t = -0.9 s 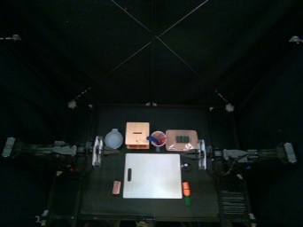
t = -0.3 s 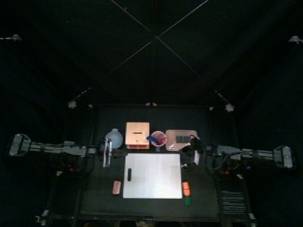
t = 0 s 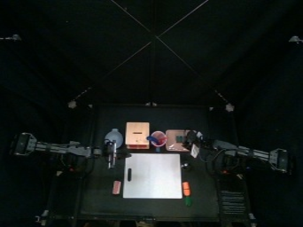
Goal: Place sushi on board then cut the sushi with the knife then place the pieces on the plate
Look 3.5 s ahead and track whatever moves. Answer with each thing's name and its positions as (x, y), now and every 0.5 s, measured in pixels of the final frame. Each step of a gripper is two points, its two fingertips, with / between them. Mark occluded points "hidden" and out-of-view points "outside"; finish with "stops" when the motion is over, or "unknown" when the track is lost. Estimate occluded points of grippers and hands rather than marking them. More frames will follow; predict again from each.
robot's right gripper: (181, 147)/(183, 142) (183, 144)/(186, 135) (181, 143)/(183, 133) (180, 143)/(181, 134) (179, 143)/(181, 135) (178, 142)/(180, 135) (178, 144)/(181, 138) (176, 152)/(181, 147)

